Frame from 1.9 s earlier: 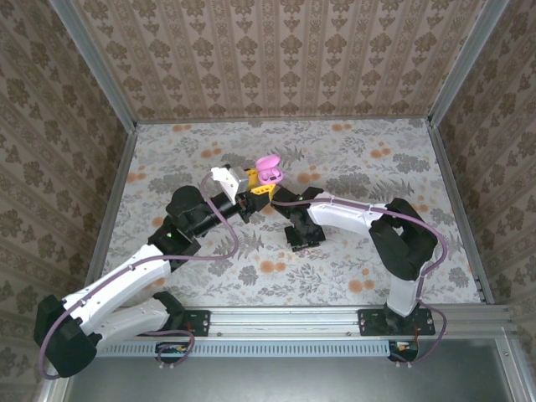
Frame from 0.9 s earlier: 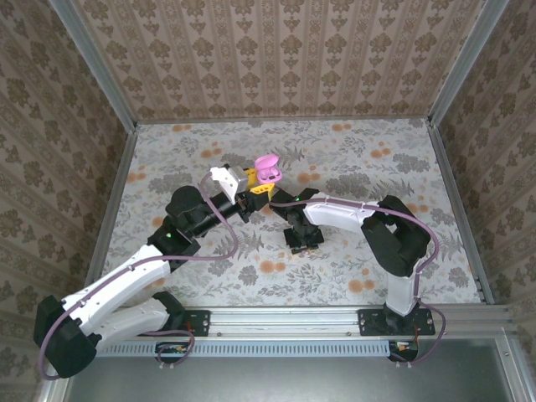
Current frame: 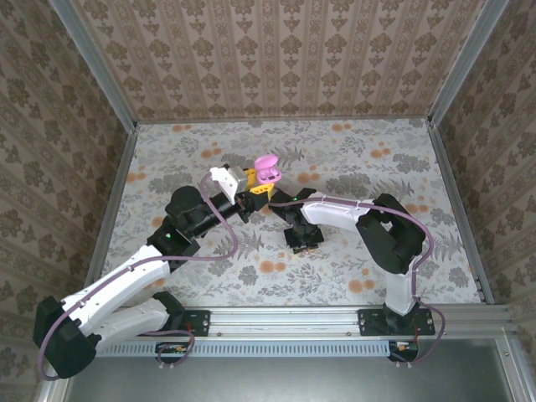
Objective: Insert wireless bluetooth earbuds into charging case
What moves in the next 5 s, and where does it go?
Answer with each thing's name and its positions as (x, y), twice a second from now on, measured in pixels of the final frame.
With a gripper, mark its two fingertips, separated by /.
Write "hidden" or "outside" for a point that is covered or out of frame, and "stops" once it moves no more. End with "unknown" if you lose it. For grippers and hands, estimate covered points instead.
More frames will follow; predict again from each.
pink charging case: (267, 170) (269, 170) (276, 170) (283, 172) (286, 173) stops
pink earbud: (306, 251) hidden hidden (305, 179) (300, 179) (291, 180) (285, 180) stops
robot's left gripper: (263, 173)/(271, 182) (264, 174)/(272, 183) (272, 175)/(280, 183) (280, 176)/(287, 184) (283, 177)/(290, 185) stops
robot's right gripper: (302, 251)/(309, 249) (307, 245)/(313, 244) (319, 207)/(325, 208) (311, 176)/(316, 178) (289, 172)/(294, 175) (285, 173)/(290, 175) stops

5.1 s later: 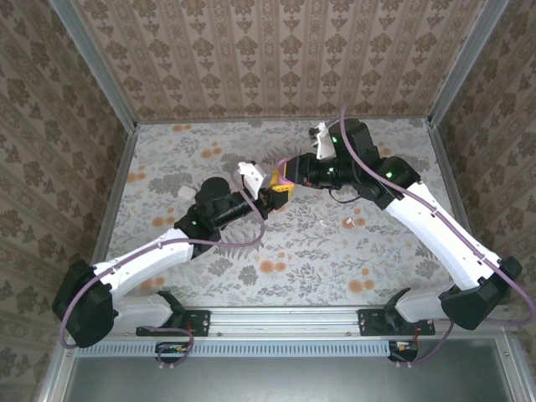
robot's right gripper: (285, 172)/(292, 173) (285, 170)/(290, 171) (281, 172)/(287, 173) (300, 160)/(306, 162) (295, 161)/(301, 163) (290, 164)/(296, 165) (285, 167)/(290, 169) stops

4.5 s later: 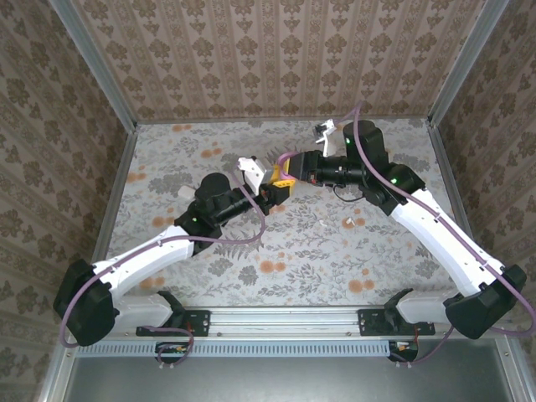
pink charging case: (288, 167) (292, 169) (295, 172) (298, 173) (300, 175) (300, 175) (300, 175) (300, 174) (297, 171) (296, 167) (302, 164)
robot's left gripper: (286, 171)/(293, 179) (287, 171)/(294, 179) (291, 175)/(297, 184) (295, 176)/(301, 186) (295, 177)/(301, 187) (295, 176)/(301, 186) (295, 175)/(301, 184) (293, 173)/(300, 182) (292, 168)/(299, 177) (291, 165)/(298, 174) (291, 162)/(299, 172)
robot's right gripper: (284, 167)/(289, 169) (286, 166)/(292, 167) (322, 146)/(331, 151) (310, 151)/(319, 158) (302, 153)/(310, 160) (302, 154)/(310, 160) (302, 154)/(310, 160) (304, 159)/(312, 165) (298, 165)/(304, 173) (295, 162)/(297, 170) (295, 160)/(296, 167)

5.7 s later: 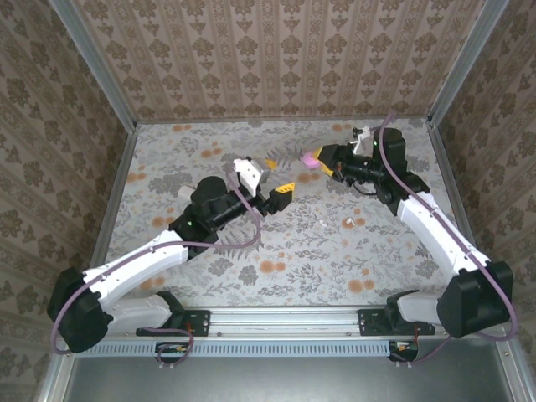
pink charging case: (312, 160) (319, 182) (320, 189) (320, 191) stops
robot's left gripper: (276, 164)/(294, 182) (263, 164)/(283, 180) (256, 164)/(277, 180) (256, 164)/(277, 180) (258, 165)/(279, 181) (259, 166)/(280, 182) (203, 172)/(223, 168) (172, 181)/(195, 179) (173, 186)/(197, 192) (177, 192)/(197, 198) (178, 191)/(196, 197)
robot's right gripper: (315, 156)/(318, 161) (320, 182)/(325, 187) (318, 185)/(323, 190) (318, 186)/(324, 191) (321, 187)/(329, 194) (323, 191)/(332, 199) (331, 179)/(341, 187) stops

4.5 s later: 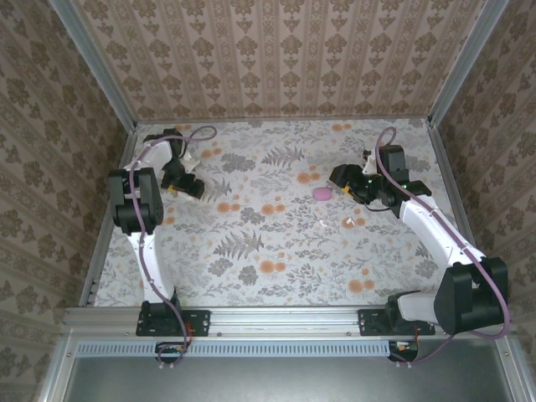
white charging case: (187, 193) (187, 193) (187, 193) hidden (263, 191) (285, 196) (286, 194) (287, 193) (288, 192) (289, 186) (287, 191)
robot's left gripper: (177, 192)/(197, 198) (178, 192)/(196, 197) (181, 194)/(196, 198) (208, 192)/(221, 199) (258, 183)/(270, 196) (276, 183)/(287, 199) (278, 181)/(289, 197) (280, 180)/(290, 196) (279, 182)/(290, 198) (273, 180)/(287, 204) (265, 181)/(273, 202)
robot's right gripper: (331, 178)/(343, 187) (331, 179)/(343, 188) (331, 179)/(342, 188) (330, 184)/(342, 194) (326, 177)/(334, 186) (300, 174)/(309, 176) (286, 186)/(294, 187) (282, 192)/(289, 192) (283, 193)/(288, 192) (288, 189)/(291, 188) (290, 195)/(292, 192)

